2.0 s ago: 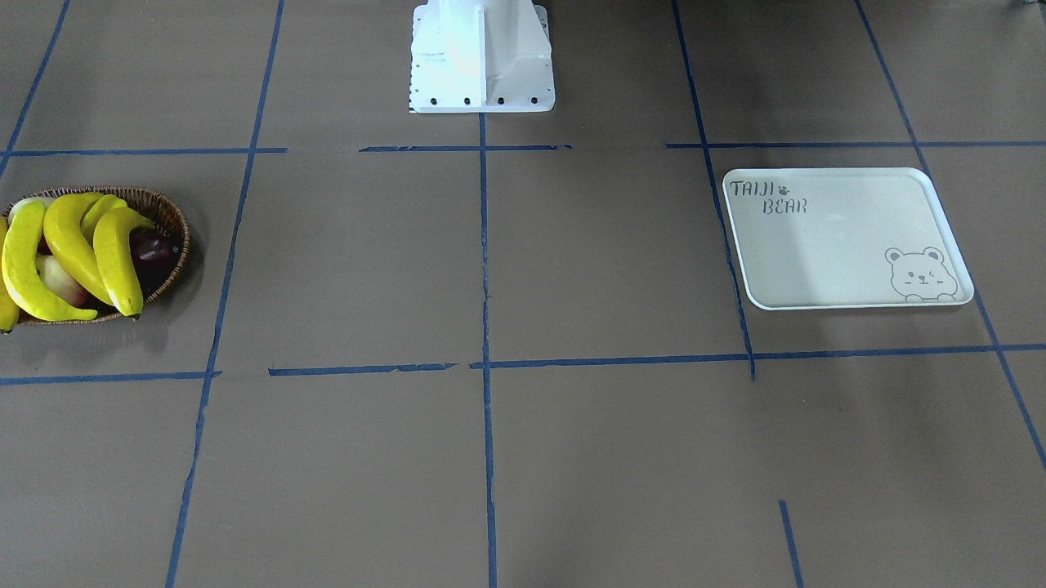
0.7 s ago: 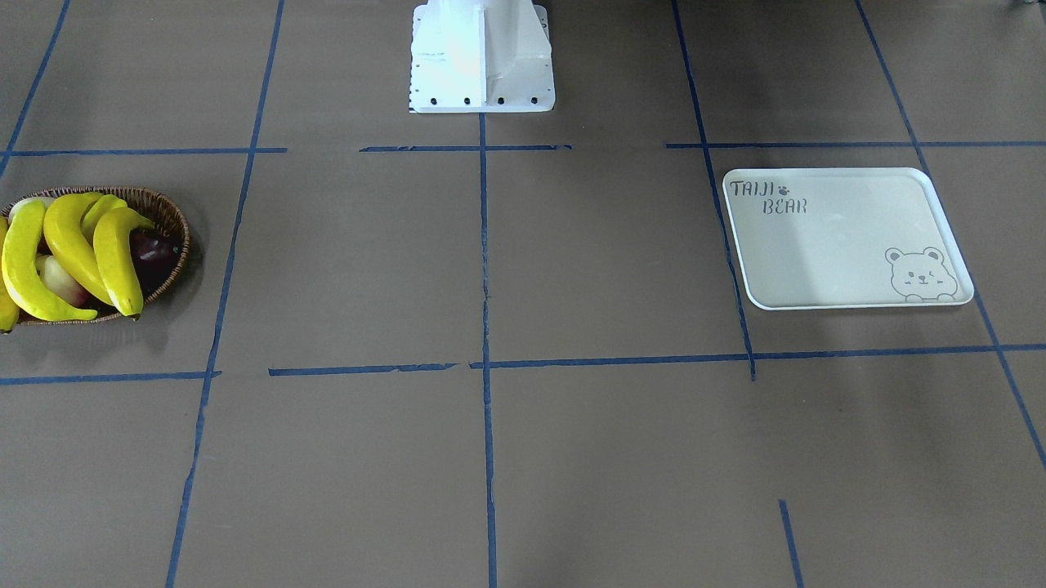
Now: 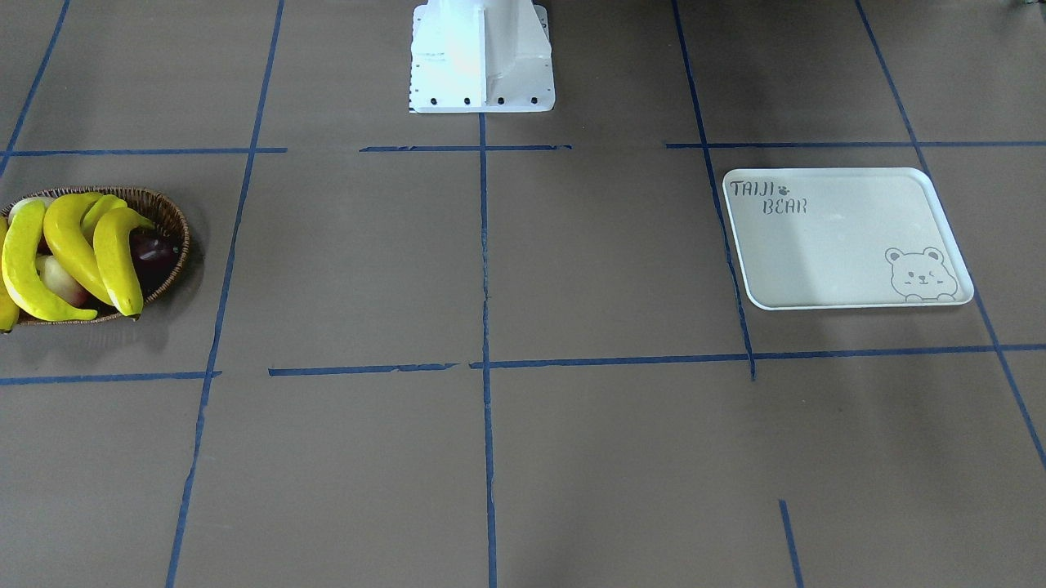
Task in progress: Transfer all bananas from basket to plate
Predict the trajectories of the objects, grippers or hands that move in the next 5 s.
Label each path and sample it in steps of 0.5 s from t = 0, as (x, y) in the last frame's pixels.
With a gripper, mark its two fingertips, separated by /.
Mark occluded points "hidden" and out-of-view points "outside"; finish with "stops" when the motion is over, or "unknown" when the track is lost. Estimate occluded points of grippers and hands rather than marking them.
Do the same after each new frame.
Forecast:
robot's right gripper: outside outside outside outside outside (20, 254)/outside (37, 256)/outside (48, 255)/outside (43, 257)/(1, 264) stops

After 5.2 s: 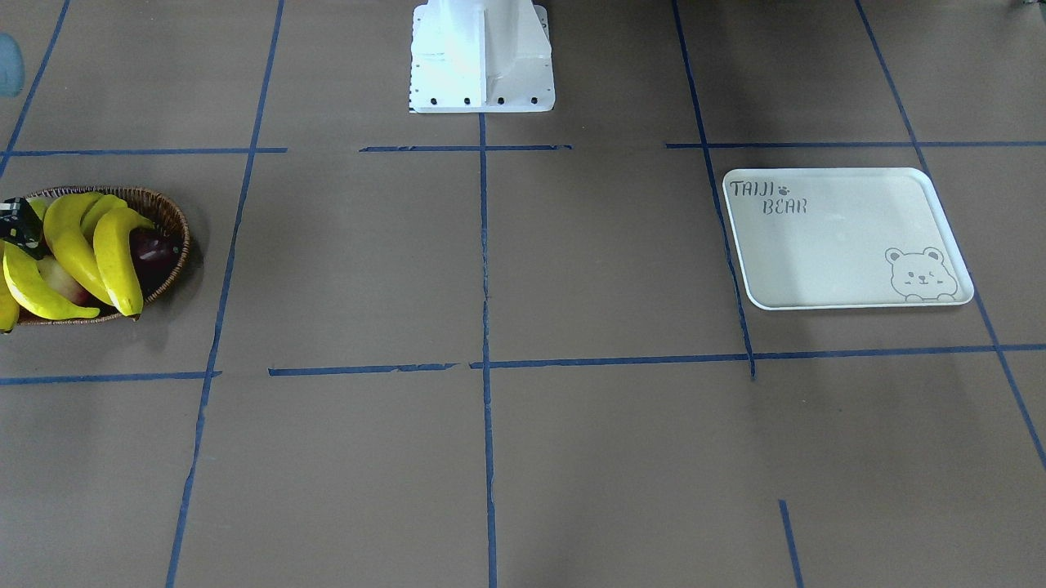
slender curved yellow banana: (31, 276) (31, 276) (24, 274) (13, 270) (48, 264) (174, 251) (299, 239) (378, 224) (416, 205) (435, 200) (449, 196)
robot's left gripper: outside outside outside outside outside outside (994, 255)/(960, 250) (862, 280)/(822, 272) (723, 252)/(692, 249) (606, 184)/(575, 182) (528, 163)/(493, 161)
robot's right gripper: (40, 255)/outside (40, 254)/outside (33, 254)/(3, 258) (5, 242)/outside (13, 237)/outside (148, 242)/(116, 254) (313, 215)/(282, 223) (387, 182)/(355, 189) (417, 171)/(386, 177) (439, 167)/(408, 174) (448, 165)/(417, 171)

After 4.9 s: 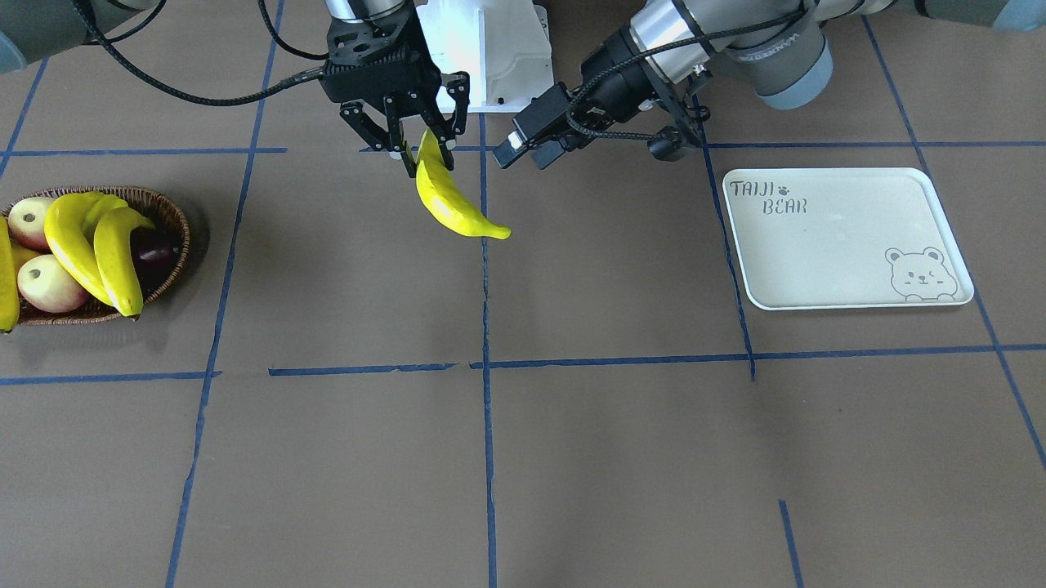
slender curved yellow banana: (448, 198) (456, 187) (464, 176) (468, 170) (472, 163) (474, 160) (474, 159) (476, 161) (491, 167) (599, 193) (704, 209)
robot's left gripper: (536, 164)/(501, 161) (515, 164)/(478, 161) (509, 168)/(471, 165) (498, 181)/(459, 181) (499, 188)/(460, 188) (497, 187)/(459, 188) (479, 187)/(458, 187) (477, 187)/(461, 187) (484, 195)/(468, 197) (573, 230)/(556, 235) (739, 239)/(728, 250)
robot's right gripper: (447, 166)/(416, 172) (455, 156)/(424, 163) (461, 146)/(431, 154) (469, 139)/(439, 148) (470, 132)/(440, 141) (470, 132)/(440, 141) (471, 131)/(441, 140) (479, 117)/(424, 134) (474, 89)/(405, 111) (438, 79)/(366, 100) (395, 102)/(321, 118)

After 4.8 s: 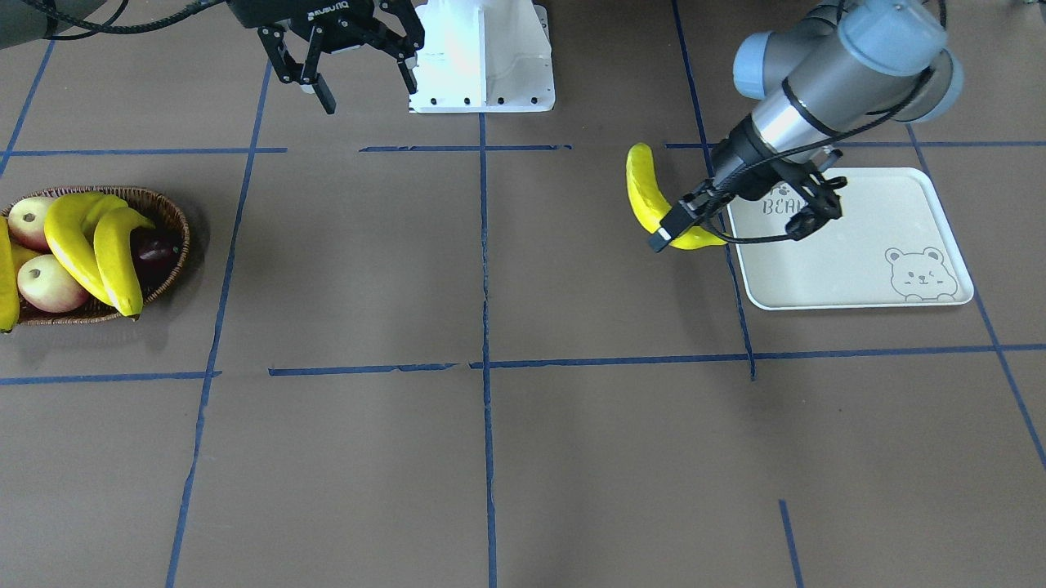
slender curved yellow banana: (660, 207) (761, 210) (861, 213) (943, 217) (943, 224) (941, 231) (930, 234) (920, 237) (910, 240) stops
robot's left gripper: (666, 238)/(652, 246) (817, 233)/(807, 244) (914, 232)/(901, 241) (949, 243)/(935, 252) (950, 251)/(938, 260) (942, 254)/(929, 263) (919, 253)/(904, 261) (923, 251)/(902, 262) (932, 243)/(898, 262) (944, 239)/(910, 253) (986, 241)/(946, 246)
robot's right gripper: (411, 92)/(337, 111) (374, 115)/(300, 128) (362, 121)/(288, 133) (361, 123)/(287, 134) (359, 124)/(285, 135) (358, 125)/(284, 135) (344, 129)/(270, 140) (324, 134)/(248, 144) (300, 145)/(223, 155) (225, 168)/(144, 180) (111, 181)/(26, 195)

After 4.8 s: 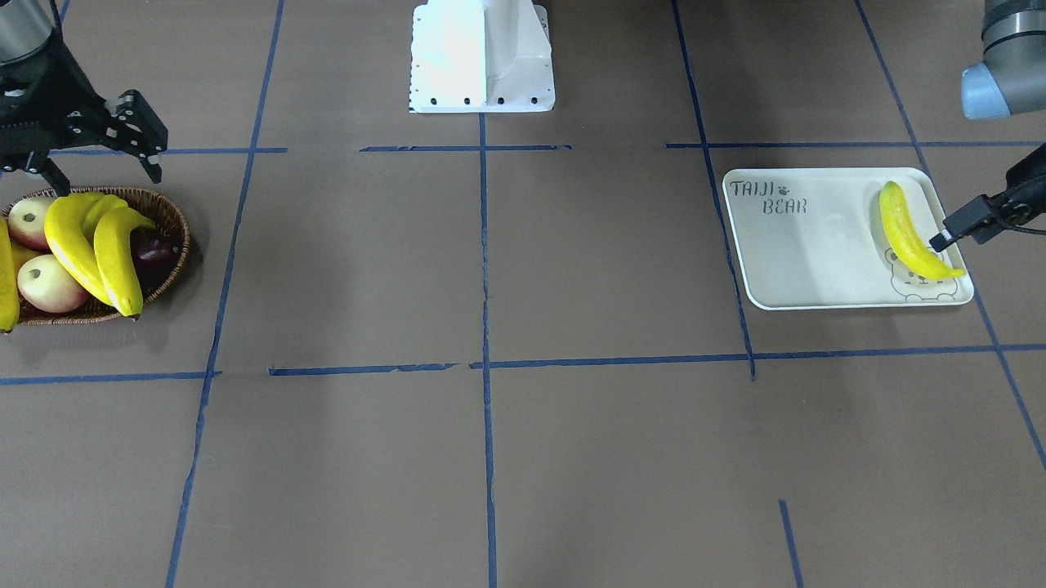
robot's right gripper: (157, 179)/(73, 192) (76, 182)/outside (63, 197)/outside (64, 201)/(0, 218) (67, 205)/(5, 219) (79, 204)/(18, 218) (86, 204)/(25, 217) (90, 203)/(31, 217) (87, 206)/(42, 217) (81, 209)/(54, 215) (79, 204)/(52, 211)

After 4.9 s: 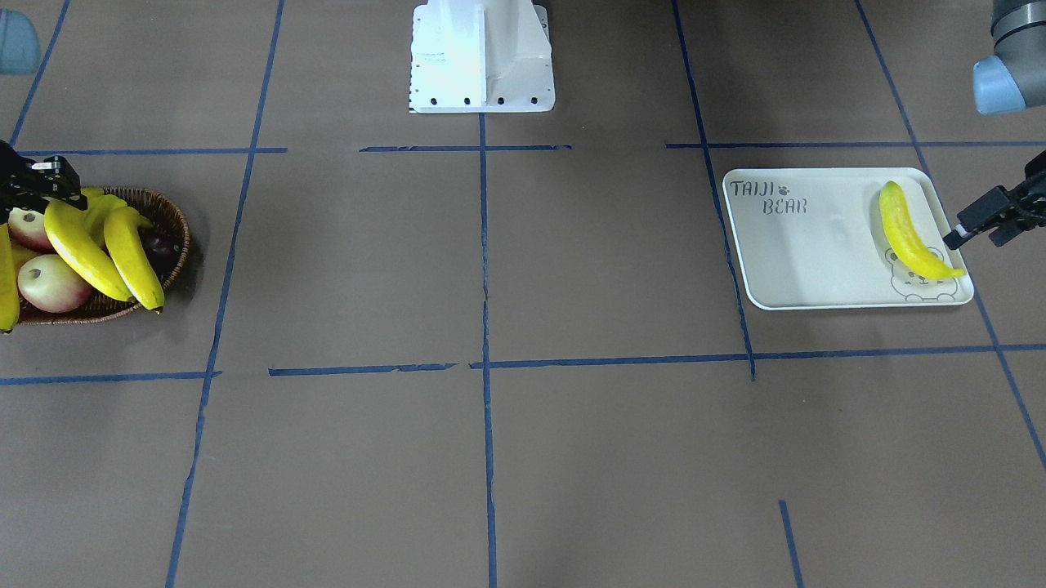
thick yellow banana: (80, 247) (86, 247) (93, 247) (99, 247) (237, 241) (364, 234) (398, 220) (412, 210) (426, 200) (437, 192) (441, 190)
robot's left gripper: (990, 243)/(948, 246) (990, 243)/(947, 245) (989, 241)/(947, 243) (982, 248)/(939, 248) (914, 258)/(879, 263) (756, 233)/(726, 245) (610, 210)/(574, 221) (524, 201)/(482, 207) (490, 211)/(444, 218) (468, 206)/(421, 211) (457, 211)/(425, 214)
robot's right gripper: (81, 205)/(54, 212) (57, 204)/(29, 210) (46, 199)/(17, 207) (98, 198)/(67, 213) (271, 193)/(242, 205) (373, 185)/(344, 191) (405, 170)/(376, 176) (423, 158)/(394, 165) (432, 148)/(402, 156) (436, 143)/(407, 151) (438, 140)/(409, 149)

